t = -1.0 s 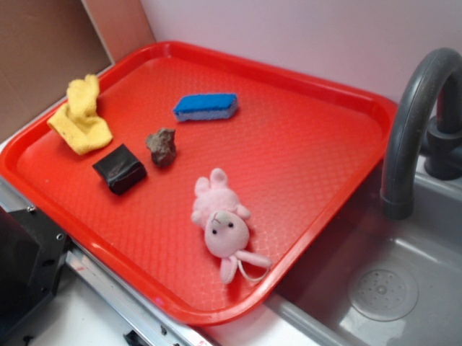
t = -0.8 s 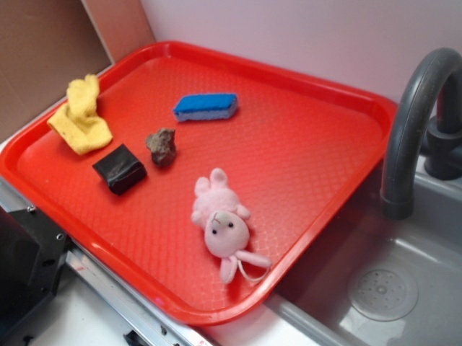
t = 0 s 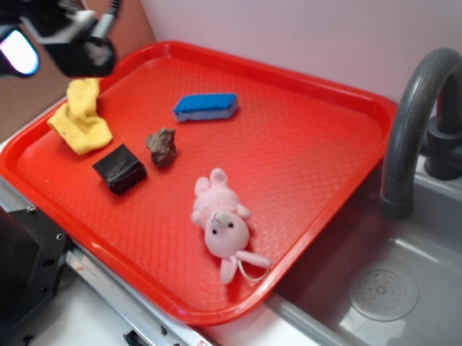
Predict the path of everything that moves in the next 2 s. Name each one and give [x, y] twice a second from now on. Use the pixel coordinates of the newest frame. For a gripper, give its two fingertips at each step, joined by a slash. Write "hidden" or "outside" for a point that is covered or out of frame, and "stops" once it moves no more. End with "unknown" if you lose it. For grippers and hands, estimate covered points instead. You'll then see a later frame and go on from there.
pink plush bunny: [223, 222] [223, 222] [223, 222] [220, 211] [218, 200]
black robot gripper: [19, 74]/[84, 74] [120, 152]/[198, 135] [184, 205]/[261, 190] [187, 201]/[253, 191] [190, 196]/[245, 193]

